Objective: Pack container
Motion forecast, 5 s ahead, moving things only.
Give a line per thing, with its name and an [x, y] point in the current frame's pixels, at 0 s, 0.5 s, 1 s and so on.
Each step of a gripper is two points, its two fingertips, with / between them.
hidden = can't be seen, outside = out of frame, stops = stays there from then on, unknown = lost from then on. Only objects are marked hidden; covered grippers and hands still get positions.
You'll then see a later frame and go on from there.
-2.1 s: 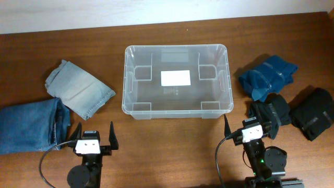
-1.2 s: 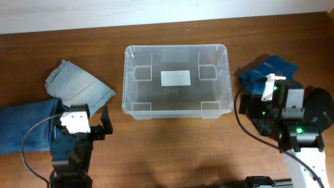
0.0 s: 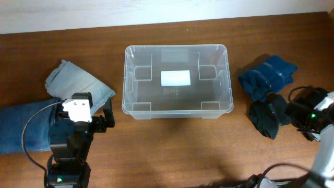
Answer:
black taped clothing roll: [314, 113] [314, 113] [315, 112] [313, 110] [309, 104] [307, 95] [289, 98] stops
robot's right gripper: [288, 108]/[308, 126] [315, 110]/[329, 132] [312, 113]/[324, 133] [311, 109]/[321, 125] [308, 107]/[310, 113] [329, 68]/[331, 70] [262, 54]/[267, 55] [284, 81]/[307, 95] [281, 82]/[302, 97] [276, 85]/[296, 99] [282, 93]/[288, 97]

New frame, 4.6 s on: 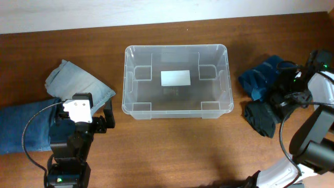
black taped clothing roll: [288, 97] [287, 96] [277, 78] [244, 48] [175, 46] [151, 46] [159, 61] [191, 75] [197, 82] [196, 87] [196, 87]
robot's right gripper: [274, 87]/[294, 101] [284, 92]/[288, 96] [290, 78]/[294, 80] [239, 54]/[242, 53] [171, 54]/[173, 52] [149, 51]/[152, 52] [156, 65]/[160, 66] [187, 77]/[193, 77] [200, 79]/[208, 77] [195, 81]/[220, 75] [270, 49]/[297, 61]

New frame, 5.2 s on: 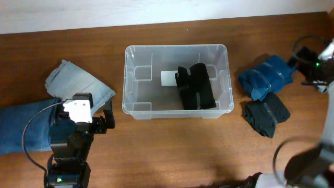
blue taped clothing roll: [268, 77] [268, 77] [267, 77] [232, 73] [198, 69] [173, 70] [167, 76] [162, 82] [160, 84] stops
robot's right gripper: [288, 62]/[308, 79] [269, 73]/[279, 89] [270, 79]/[273, 84] [276, 69]/[278, 71] [228, 51]/[231, 50] [163, 75]/[165, 75] [157, 81]/[159, 81] [149, 82]/[168, 82] [160, 87]/[181, 84] [261, 62]/[287, 75] [269, 104]/[284, 124]

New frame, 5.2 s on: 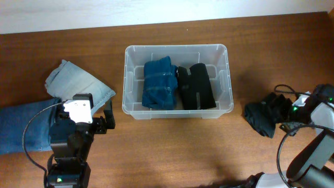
dark grey taped clothing bundle: [267, 115] [263, 112] [261, 110] [261, 108] [261, 107] [260, 106] [256, 103] [238, 84] [195, 68] [157, 77] [149, 90]
robot's right gripper: [264, 106]/[278, 124] [261, 115]/[265, 122] [273, 91]/[276, 95] [242, 76]/[251, 79] [268, 98]/[281, 112] [259, 103]/[266, 112] [259, 107]/[259, 107] [270, 70]/[270, 70] [200, 68]/[200, 68] [152, 85]/[152, 85] [146, 96]/[166, 91]

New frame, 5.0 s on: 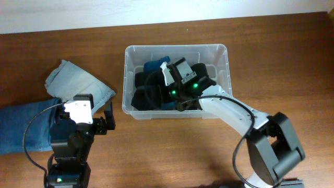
folded dark blue jeans: [33, 126] [33, 126] [33, 126] [33, 126] [33, 126] [33, 125] [38, 120] [38, 97] [76, 62] [156, 59] [192, 78]
robot's left gripper: [81, 102]/[110, 102] [80, 102]/[109, 102] [31, 124]/[58, 106] [22, 149]/[35, 123] [26, 169]/[31, 142] [30, 149]/[34, 126] [34, 133]/[34, 132] [26, 115]/[25, 113] [73, 57]/[75, 56] [162, 62]/[165, 62] [188, 79]/[191, 79]
robot's right gripper: [148, 96]/[168, 91] [218, 57]/[246, 59] [249, 74]/[278, 81] [248, 75]/[276, 81] [248, 75]/[276, 82] [247, 76]/[275, 82] [247, 76]/[275, 82] [246, 76]/[274, 82] [246, 76]/[274, 82] [259, 77]/[286, 87] [259, 77]/[287, 88]

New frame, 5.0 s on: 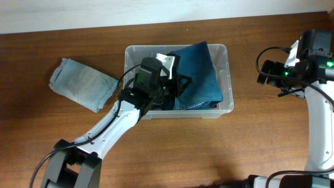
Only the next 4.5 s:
clear plastic bin: [178, 81] [179, 83] [179, 84] [179, 84] [179, 84] [179, 84] [180, 84] [185, 90] stops
blue taped clothing roll: [160, 84] [160, 85] [161, 86] [161, 86] [161, 86] [161, 86] [162, 87] [170, 92] stops
dark grey taped clothing bundle: [149, 91] [149, 92] [149, 93] [149, 93] [149, 93] [150, 93] [151, 93] [157, 96] stops
folded dark blue jeans: [192, 78] [192, 81] [192, 82] [192, 82] [192, 82] [193, 82] [197, 84] [203, 93] stops
robot's left gripper: [188, 79]/[191, 79] [182, 82]/[201, 87] [160, 49]/[180, 53] [165, 59]/[175, 59] [164, 65]/[177, 65] [174, 68]/[178, 68] [183, 68]/[185, 68] [182, 73]/[199, 76] [158, 60]/[174, 62] [108, 57]/[125, 53]
robot's right gripper: [259, 77]/[287, 88] [259, 77]/[287, 88] [259, 77]/[287, 88] [259, 77]/[287, 88] [259, 77]/[287, 88] [259, 78]/[287, 88] [259, 78]/[287, 89] [259, 79]/[286, 89] [267, 84]/[278, 88] [249, 95]/[253, 97]

